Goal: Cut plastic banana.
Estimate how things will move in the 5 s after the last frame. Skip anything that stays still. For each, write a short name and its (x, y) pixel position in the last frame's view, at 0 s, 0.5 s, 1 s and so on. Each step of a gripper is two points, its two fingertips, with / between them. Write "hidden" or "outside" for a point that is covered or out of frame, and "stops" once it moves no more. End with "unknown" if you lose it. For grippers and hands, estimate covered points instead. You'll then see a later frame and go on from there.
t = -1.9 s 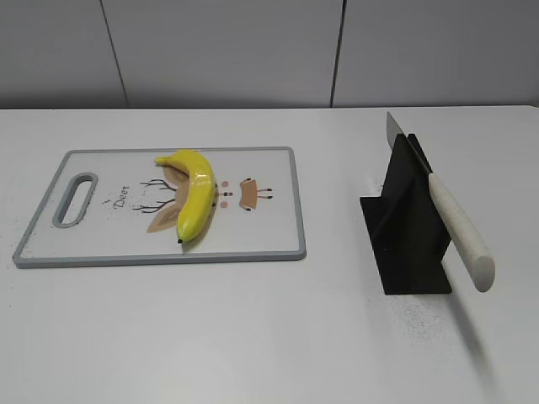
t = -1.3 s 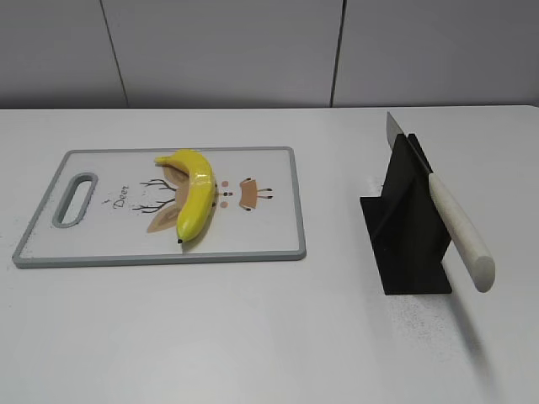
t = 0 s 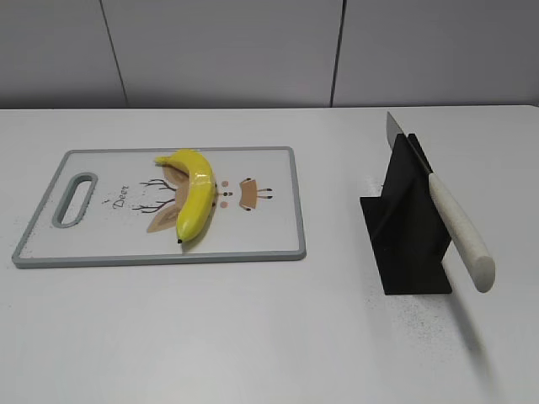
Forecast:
knife with white handle: (440, 198) (440, 198) (440, 198) (440, 198) (440, 198) (441, 198) (442, 199) (450, 195) (472, 178) (480, 115) (452, 61)
robot's right gripper: outside outside outside (493, 230)/outside (431, 249)/(486, 241) (436, 255)/(478, 250) (453, 265)/(471, 264) (460, 256)/(479, 255) (491, 218)/(512, 218) (517, 169)/(537, 170) (513, 107)/(532, 100)

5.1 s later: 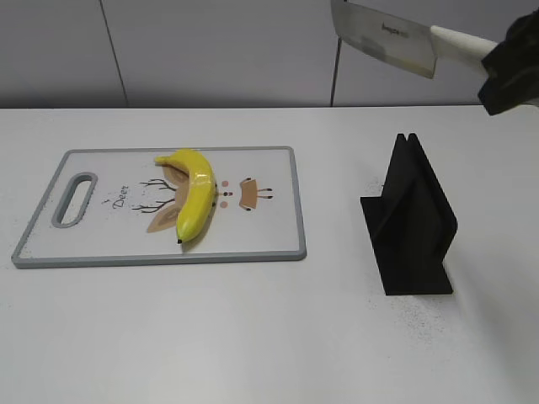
knife with white handle: (438, 50) (354, 49) (261, 77) (217, 90) (216, 96) (215, 101) (218, 96) (227, 133) (236, 170) (231, 157) (226, 143)
robot's left gripper: outside outside outside (67, 42)/(67, 84) (117, 81)/(116, 118) (118, 107)/(116, 127) (122, 115)/(122, 117) (127, 127)/(127, 129) (154, 183)/(154, 184) (156, 176)/(156, 177) (147, 141)/(146, 143)
robot's right gripper: (499, 94)/(516, 87) (422, 68)/(432, 57) (345, 84)/(347, 72) (302, 97)/(302, 86) (298, 110)/(298, 100) (296, 107)/(297, 97) (300, 103)/(300, 93) (297, 127)/(298, 117) (307, 193)/(307, 184) (310, 184)/(310, 175) (316, 150)/(315, 141)

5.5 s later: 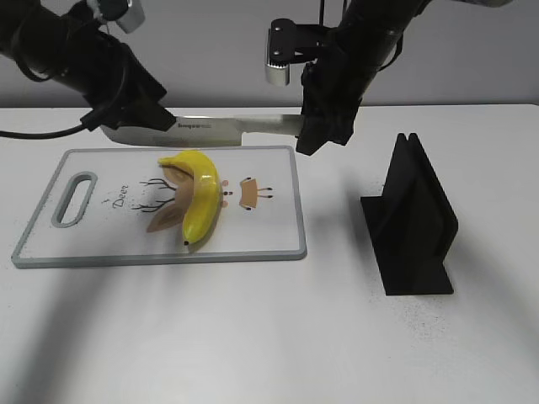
knife with white handle: (221, 130) (217, 119) (237, 74) (288, 37) (337, 18) (400, 74) (470, 124) (507, 135) (522, 151) (474, 166) (455, 178)
robot's left gripper: (163, 90)/(169, 129) (122, 15)/(153, 48) (31, 32)/(76, 46) outside outside outside outside stops
robot's right gripper: (305, 148)/(305, 139) (305, 142)/(305, 133) (300, 104)/(305, 98) (317, 73)/(329, 71) (356, 58)/(370, 57) (426, 136)/(442, 135) (502, 206)/(522, 206) outside outside (491, 239)/(510, 240) (468, 244)/(485, 244)

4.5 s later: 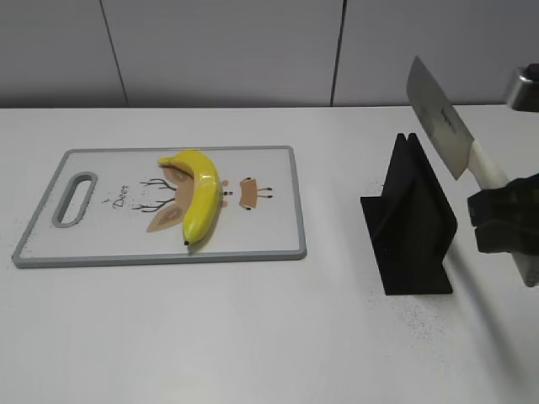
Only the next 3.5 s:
knife with white handle: (472, 167) (454, 178) (446, 190) (442, 200) stops
robot's right gripper: (490, 240)/(508, 240) (468, 244)/(485, 244) (458, 254)/(475, 254) (433, 253)/(500, 256) (444, 112)/(516, 106) outside outside outside

